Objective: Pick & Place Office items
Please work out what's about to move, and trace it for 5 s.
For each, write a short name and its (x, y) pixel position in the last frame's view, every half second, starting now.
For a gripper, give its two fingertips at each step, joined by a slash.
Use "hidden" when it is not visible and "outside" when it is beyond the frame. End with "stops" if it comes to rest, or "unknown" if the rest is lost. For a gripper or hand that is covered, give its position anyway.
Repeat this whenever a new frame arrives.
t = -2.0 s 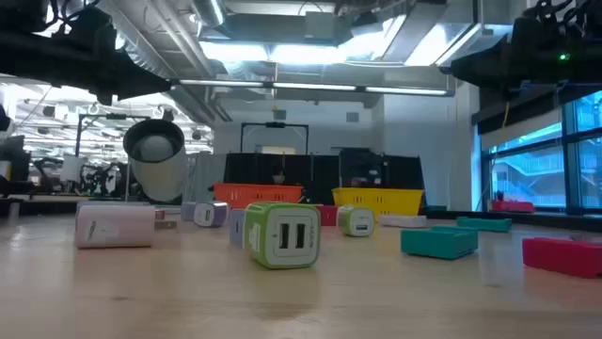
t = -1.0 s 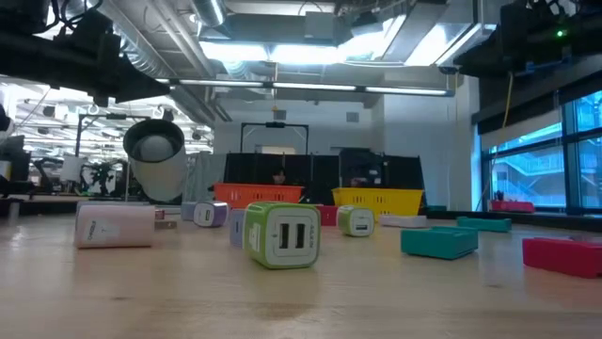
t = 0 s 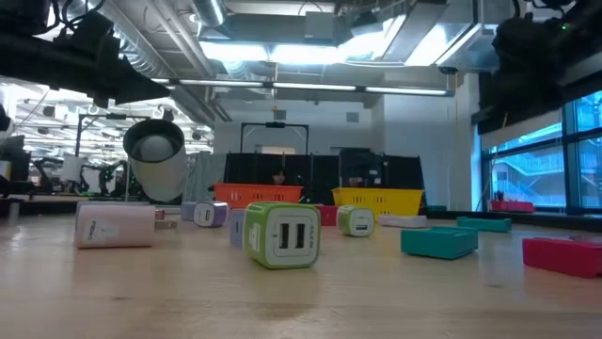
teal rectangular box: (483, 224) (483, 224) (483, 224) (483, 224) (483, 224) (483, 224) (483, 224) (483, 224) (484, 224) (457, 217) (440, 207)
robot's right gripper: (481, 109)/(489, 119) (491, 140)/(500, 148) (487, 159)/(500, 167) (485, 184)/(500, 192) (484, 207)/(498, 211) (485, 220)/(499, 221) (476, 220)/(492, 222) (487, 234)/(502, 234) (491, 234)/(500, 234) (458, 223)/(467, 223) (442, 213)/(450, 213)

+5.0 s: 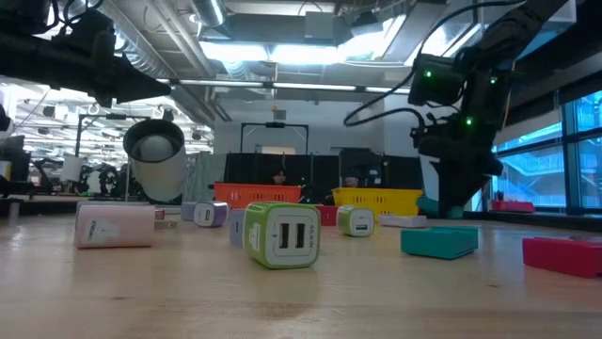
teal rectangular box: (440, 207) (433, 152) (426, 109) (407, 72) (395, 95) (381, 121) (376, 141) (374, 150) (374, 158) (378, 174) (382, 181)
robot's left gripper: (172, 92)/(172, 92) (172, 92)/(172, 92) (172, 92)/(172, 92) (172, 91)/(172, 91) (173, 85)/(173, 85) (173, 87)/(173, 87) (172, 88)/(172, 88) (183, 81)/(184, 79) (202, 98)/(203, 97) (205, 94)/(207, 93) (206, 94)/(207, 93)
robot's right gripper: (442, 213)/(450, 213) (431, 149)/(440, 154) (419, 108)/(428, 115) (401, 77)/(410, 84) (393, 94)/(402, 100) (375, 130)/(384, 135) (370, 149)/(379, 155) (370, 155)/(379, 160) (373, 164)/(383, 170) (372, 179)/(381, 185) (381, 182)/(391, 187)

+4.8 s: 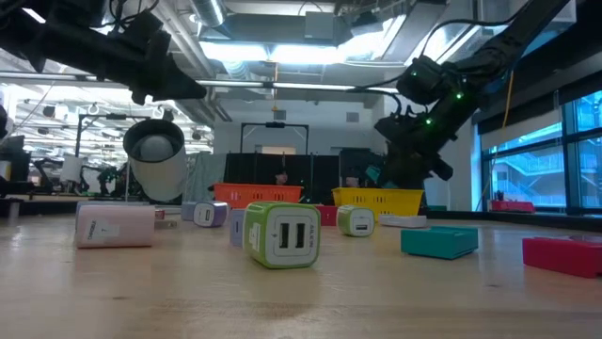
teal rectangular box: (383, 180) (380, 183) (379, 190) (380, 197) hidden hidden hidden hidden hidden hidden hidden
robot's left gripper: (206, 94)/(207, 93) (206, 94)/(207, 93) (206, 94)/(207, 93) (206, 94)/(208, 93) (206, 94)/(208, 93) (206, 94)/(208, 93) (206, 94)/(208, 93) (206, 94)/(208, 93) (211, 104)/(212, 102) (219, 109)/(222, 106) (183, 138)/(185, 134)
robot's right gripper: (379, 185)/(389, 191) (377, 180)/(388, 185) (377, 193)/(388, 196) (378, 191)/(392, 196) (369, 187)/(385, 192) (362, 127)/(375, 132) (368, 84)/(382, 87) (389, 66)/(403, 75) (397, 80)/(408, 92) (397, 82)/(409, 93) (398, 88)/(408, 99)

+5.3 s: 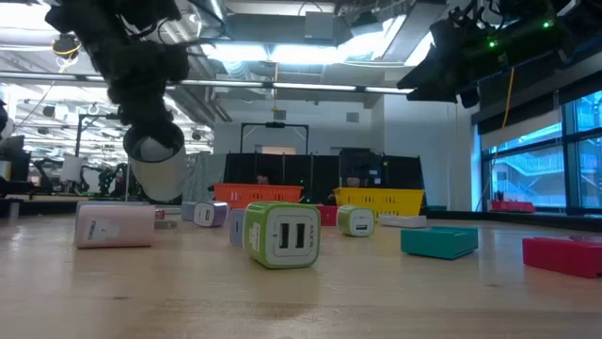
lavender flat charger: (115, 218) (115, 218) (115, 218) (115, 218) (115, 218) (117, 215) (127, 208) (126, 208) (126, 208) (135, 204) (196, 167)
robot's left gripper: (168, 148)/(169, 143) (139, 122)/(137, 111) (79, 176)/(74, 171) (99, 179)/(89, 176) (113, 169)/(101, 159) (103, 199)/(86, 196) (115, 203)/(100, 204) (131, 203)/(121, 203) (129, 203)/(124, 203) (137, 203)/(132, 202) (211, 154)/(210, 154)

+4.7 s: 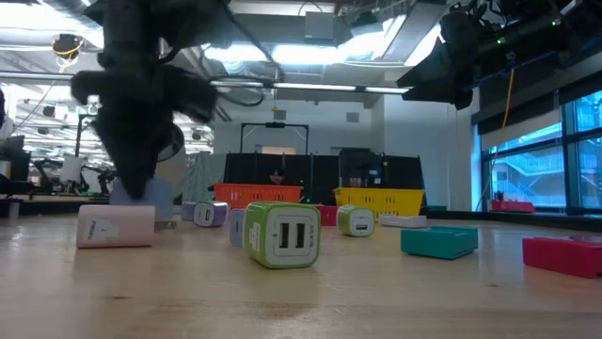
lavender flat charger: (141, 201) (232, 145) (245, 142) (245, 151) (243, 164) (241, 177) (239, 183) (237, 184) hidden hidden hidden
robot's left gripper: (149, 195)/(145, 195) (231, 140)/(232, 142) (240, 138)/(242, 141) (240, 147)/(242, 149) (238, 154)/(240, 154) (233, 180)/(235, 180) (232, 181)/(234, 182) (229, 182)/(231, 182) (231, 182)/(235, 181) (232, 178)/(236, 179) (299, 105)/(307, 103)

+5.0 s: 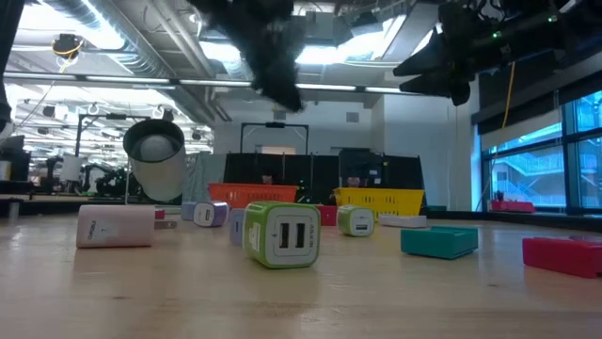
robot's left gripper: (299, 105)/(307, 103) (281, 60)/(286, 54) (248, 72)/(253, 63) (253, 63)/(258, 54) (251, 66)/(256, 58) (251, 66)/(256, 58) (250, 67)/(256, 59) (250, 69)/(255, 61) (250, 69)/(255, 61) (249, 72)/(254, 65) (248, 74)/(253, 67)
robot's right gripper: (393, 74)/(399, 89) (398, 81)/(406, 91) (419, 96)/(427, 110) (417, 108)/(425, 123) (411, 123)/(419, 139) (401, 151)/(408, 168) (370, 140)/(380, 165) (376, 169)/(398, 195) (363, 169)/(397, 197) (346, 161)/(379, 183) (347, 182)/(385, 202)

